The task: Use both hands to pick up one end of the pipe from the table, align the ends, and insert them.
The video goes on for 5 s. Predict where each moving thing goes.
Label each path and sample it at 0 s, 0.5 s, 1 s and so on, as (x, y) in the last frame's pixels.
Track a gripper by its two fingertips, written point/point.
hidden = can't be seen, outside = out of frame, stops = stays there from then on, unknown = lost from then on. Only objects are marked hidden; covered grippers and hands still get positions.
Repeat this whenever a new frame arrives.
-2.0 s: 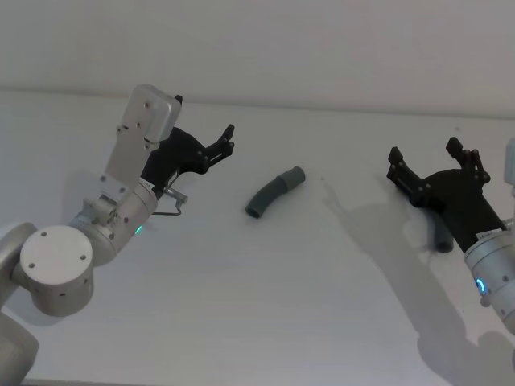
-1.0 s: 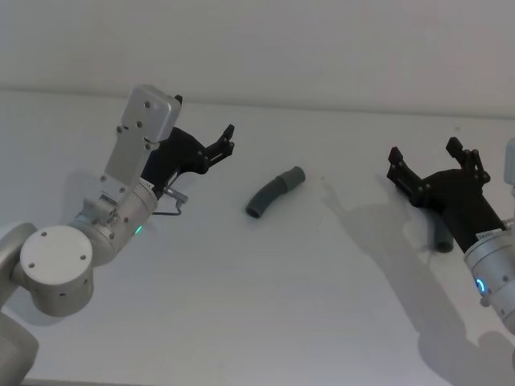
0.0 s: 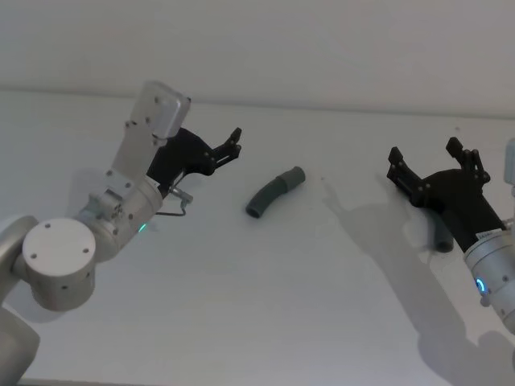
robot's left gripper: (191, 102)/(239, 133) (227, 117)/(268, 154) (250, 142)/(284, 179) (255, 148)/(287, 185) (255, 148)/(288, 184) (259, 152)/(293, 185) (262, 154)/(295, 187) (265, 157)/(296, 190) (268, 159)/(296, 190) (275, 167)/(290, 183) (276, 168)/(288, 181)

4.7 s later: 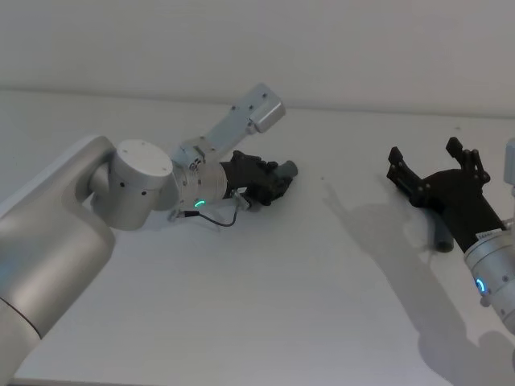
robot's right gripper: (393, 150)/(450, 139) (393, 154)/(449, 141) (397, 177)/(449, 158) (412, 190)/(462, 177) (415, 192)/(463, 185) (411, 200)/(458, 196) (407, 204)/(453, 200) (414, 203)/(442, 201) (423, 203)/(433, 203) stops

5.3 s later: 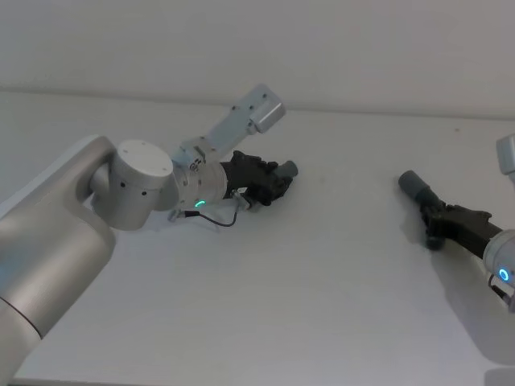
gray pipe with white connector: (273, 179) (273, 179) (274, 178) (277, 177) (280, 173) (283, 167) (291, 171) (303, 181) (315, 190) (319, 193) (319, 195)
gray pipe with wide socket: (427, 206) (431, 203) (448, 188) (476, 164) (481, 166) (472, 184) (458, 203) (451, 213) (447, 222) (447, 228) (446, 230)
robot's left gripper: (276, 169)/(287, 181) (276, 169)/(287, 181) (276, 168)/(288, 180) (282, 166)/(293, 179) (287, 163)/(296, 178) (293, 155)/(298, 172) (304, 161)/(306, 179) (320, 174)/(319, 194) (332, 182)/(329, 202) (336, 185)/(333, 205) (335, 188)/(332, 207)
robot's right gripper: (423, 204)/(432, 204) (425, 204)/(433, 204) (445, 181)/(454, 180) (472, 157)/(481, 154) (476, 161)/(483, 157) (464, 184)/(470, 178) (452, 205)/(456, 197) (444, 212)/(448, 204) (440, 224)/(443, 216) (439, 229)/(442, 221) (439, 231)/(441, 223)

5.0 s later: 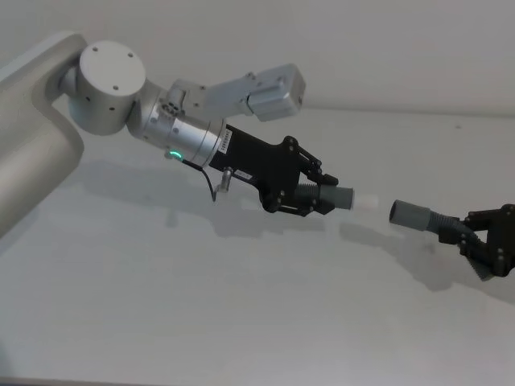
gray pipe with white connector: (319, 195) (319, 197) (319, 198) (319, 198) (319, 199) (319, 199) (320, 199) (320, 198) (322, 199) (329, 202) (332, 203)
gray pipe with wide socket: (446, 230) (446, 231) (443, 232) (438, 232) (435, 232) (432, 230) stops
robot's left gripper: (335, 188)/(332, 207) (335, 191)/(331, 210) (335, 192)/(331, 211) (335, 192)/(331, 211) (334, 193)/(331, 212) (335, 193)/(331, 212) (335, 193)/(331, 212) (335, 193)/(331, 212) (337, 192)/(333, 212) (345, 196)/(340, 216) (346, 198)/(341, 218)
robot's right gripper: (439, 231)/(441, 223) (439, 231)/(441, 223) (436, 233)/(438, 225) (430, 235)/(432, 227) (427, 232)/(429, 224) (423, 232)/(425, 224) (422, 230)/(424, 222) stops

